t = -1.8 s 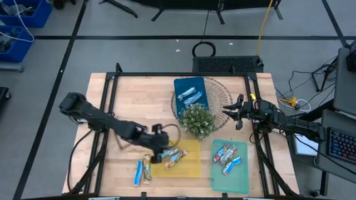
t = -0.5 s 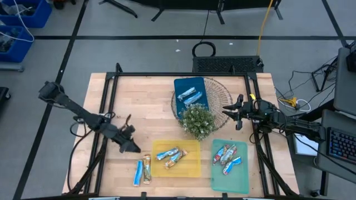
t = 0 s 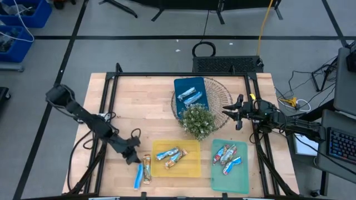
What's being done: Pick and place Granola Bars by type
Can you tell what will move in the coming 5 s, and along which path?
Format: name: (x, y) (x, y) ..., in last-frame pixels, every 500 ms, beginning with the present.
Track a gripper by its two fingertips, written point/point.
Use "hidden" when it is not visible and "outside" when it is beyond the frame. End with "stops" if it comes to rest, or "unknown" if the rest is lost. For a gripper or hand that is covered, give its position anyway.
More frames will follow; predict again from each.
blue granola bar: (139, 176) (139, 178) (139, 178) (139, 178) (139, 178) (139, 178) (139, 176) (140, 170) (141, 161) (144, 149) (151, 138)
robot's left gripper: (140, 162)/(140, 163) (140, 167)/(140, 167) (137, 172)/(138, 173) (138, 171)/(141, 172) (135, 172)/(139, 173) (136, 174)/(140, 174) (138, 173)/(138, 173) (138, 167)/(138, 167) (141, 158)/(141, 158) (143, 149)/(143, 149) (151, 137)/(151, 137)

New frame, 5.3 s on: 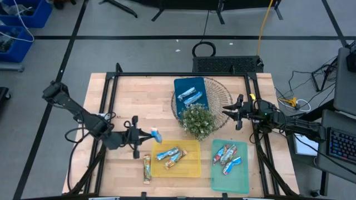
blue granola bar: (156, 135) (160, 132) (159, 140) (161, 148) (168, 154) (171, 157) (170, 157) (168, 156) stops
brown and green granola bar: (147, 169) (147, 169) (147, 169) (147, 169) (147, 169) (147, 169) (144, 170) (141, 171) (138, 172) hidden hidden
yellow tray: (176, 158) (176, 158) (176, 158) (176, 158) (176, 158) (176, 158) (172, 157) (168, 155) (164, 153) stops
blue and silver granola bar: (167, 153) (167, 153) (167, 153) (167, 153) (167, 153) (167, 152) (164, 151) (160, 149) (157, 148) stops
robot's left gripper: (155, 135)/(155, 135) (159, 133)/(159, 133) (153, 135)/(153, 135) (159, 149)/(159, 149) (167, 156)/(166, 157) (167, 155)/(166, 157) (154, 165)/(154, 166) (152, 160)/(152, 161) (139, 170)/(139, 170) (135, 168)/(136, 168) (121, 170)/(122, 170)

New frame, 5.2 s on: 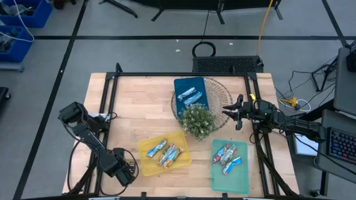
robot's left gripper: (117, 168)/(117, 168) (129, 167)/(130, 168) (112, 148)/(113, 150) (119, 158)/(119, 161) (125, 160)/(121, 169) (123, 163)/(120, 171) (114, 157)/(113, 157) (147, 146)/(147, 146) (171, 150)/(171, 150) (169, 147)/(169, 148) (169, 147)/(169, 151)

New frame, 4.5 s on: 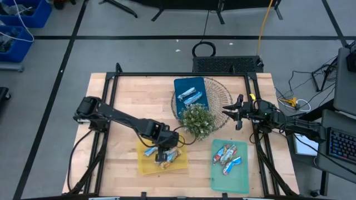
robot's left gripper: (169, 147)/(169, 148) (169, 147)/(169, 151) (172, 134)/(172, 138) (153, 122)/(153, 126) (140, 113)/(140, 117) (136, 110)/(136, 114) (137, 111)/(137, 115) (140, 114)/(140, 118) stops

